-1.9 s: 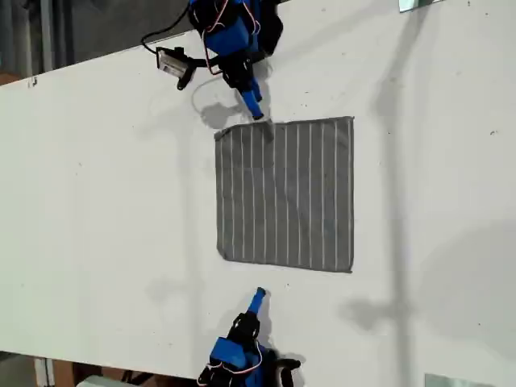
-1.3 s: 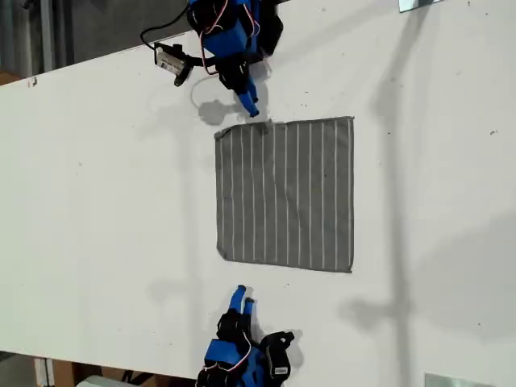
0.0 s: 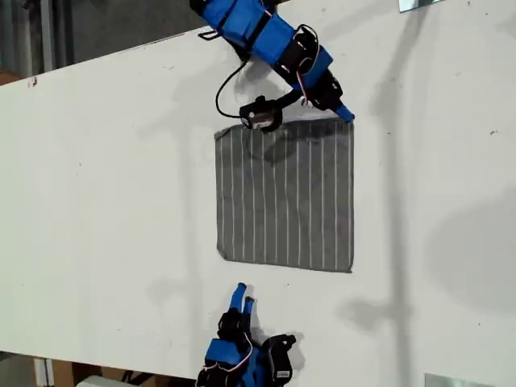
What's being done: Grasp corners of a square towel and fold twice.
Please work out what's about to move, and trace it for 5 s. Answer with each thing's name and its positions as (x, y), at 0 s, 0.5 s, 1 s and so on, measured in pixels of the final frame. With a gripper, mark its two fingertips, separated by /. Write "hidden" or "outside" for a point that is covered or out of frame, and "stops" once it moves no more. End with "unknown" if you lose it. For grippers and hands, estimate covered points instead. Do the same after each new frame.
left gripper: (352, 119)/(345, 115) (361, 136)/(352, 128) (351, 125)/(345, 116) (354, 126)/(347, 114) (354, 123)/(351, 114) (348, 120)/(349, 114) (334, 130)/(336, 125) (331, 133)/(332, 128) (331, 133)/(332, 128) (331, 142)/(332, 137) (331, 144)/(333, 139)
right gripper: (242, 285)/(250, 299) (244, 285)/(251, 298) (244, 285)/(251, 298) (244, 285)/(251, 298) (244, 285)/(251, 298) (244, 285)/(252, 298) (246, 293)/(253, 306) (266, 293)/(268, 311) (292, 279)/(290, 300) (314, 265)/(311, 287) (337, 258)/(332, 279)

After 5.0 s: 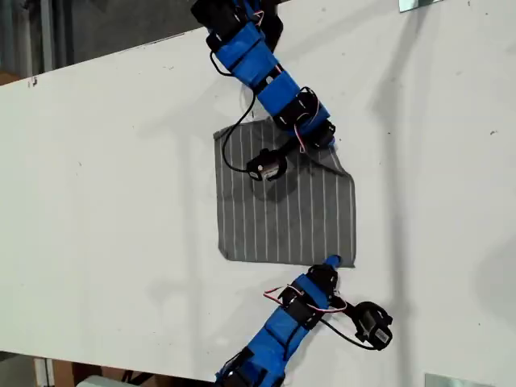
gray striped towel: (285, 194) (286, 194) (287, 196) (283, 197) (273, 196) (260, 194) (248, 193) (241, 193) stops
left gripper: (331, 144)/(333, 139) (331, 145)/(333, 140) (331, 146)/(333, 141) (325, 147)/(327, 142) (305, 146)/(306, 142) (275, 141)/(276, 136) (250, 133)/(252, 128) (232, 127)/(236, 122) (233, 127)/(237, 123) (241, 129)/(245, 124) (254, 131)/(256, 121)
right gripper: (337, 258)/(332, 279) (347, 251)/(343, 273) (350, 257)/(347, 269) (340, 262)/(338, 269) (313, 263)/(313, 269) (276, 257)/(276, 263) (242, 252)/(243, 259) (220, 256)/(221, 261) (223, 256)/(224, 261) (235, 256)/(236, 261) (244, 254)/(244, 264)

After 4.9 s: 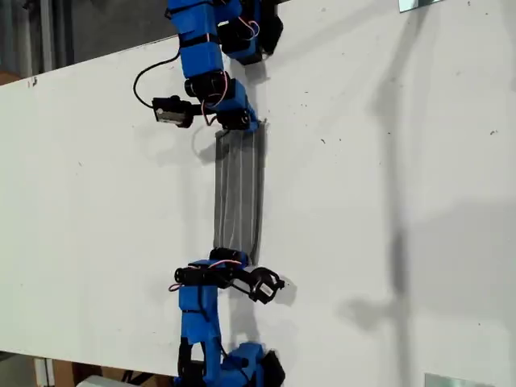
gray striped towel: (239, 193) (239, 193) (239, 193) (239, 193) (239, 193) (239, 195) (239, 183) (238, 168) (238, 152) (238, 162) (237, 171)
left gripper: (253, 129)/(256, 123) (255, 137)/(255, 114) (250, 129)/(250, 107) (247, 127)/(247, 103) (245, 135)/(247, 109) (245, 146)/(249, 125) (241, 135)/(245, 116) (235, 117)/(240, 102) (230, 100)/(235, 87) (221, 129)/(224, 121) (220, 163)/(222, 157)
right gripper: (244, 256)/(244, 263) (245, 249)/(243, 267) (237, 272)/(238, 293) (231, 291)/(237, 316) (235, 294)/(245, 318) (236, 290)/(249, 309) stops

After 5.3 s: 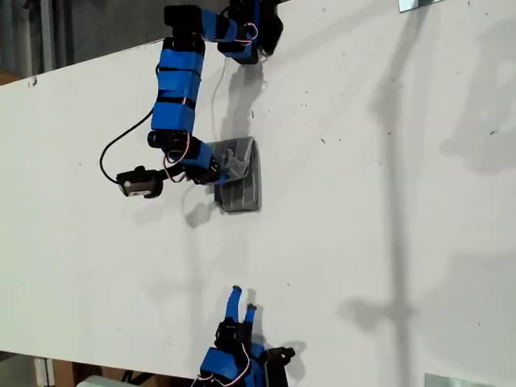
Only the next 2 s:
left gripper: (223, 181)/(225, 175) (215, 203)/(208, 180) (250, 152)/(248, 123) (256, 133)/(260, 107) (258, 121)/(267, 97)
right gripper: (237, 288)/(252, 306) (237, 288)/(252, 306) (243, 291)/(253, 304) (258, 294)/(261, 306) (275, 297)/(271, 309)

